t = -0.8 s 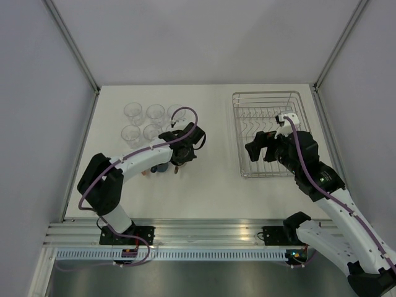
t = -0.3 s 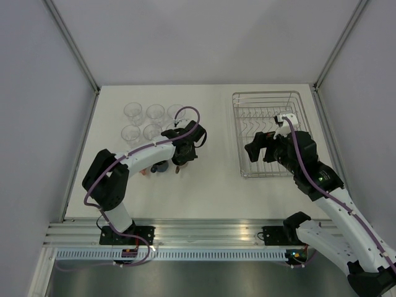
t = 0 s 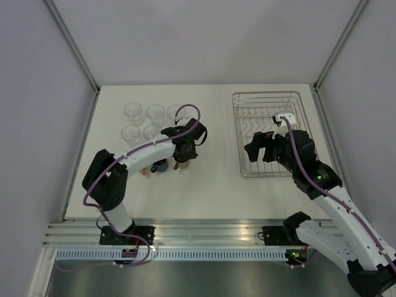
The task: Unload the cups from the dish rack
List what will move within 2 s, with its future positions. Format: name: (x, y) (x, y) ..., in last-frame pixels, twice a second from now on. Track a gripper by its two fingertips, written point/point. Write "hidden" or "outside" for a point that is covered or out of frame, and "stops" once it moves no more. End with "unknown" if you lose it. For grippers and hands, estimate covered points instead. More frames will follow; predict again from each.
robot's left gripper: (186, 158)/(191, 157) (161, 137)/(184, 133) (112, 136)/(139, 135) (92, 161)/(119, 161) (90, 164)/(116, 164)
robot's right gripper: (246, 146)/(267, 142) (258, 137)/(282, 135) (278, 142)/(305, 140) (293, 153)/(321, 152) (293, 155)/(322, 154)

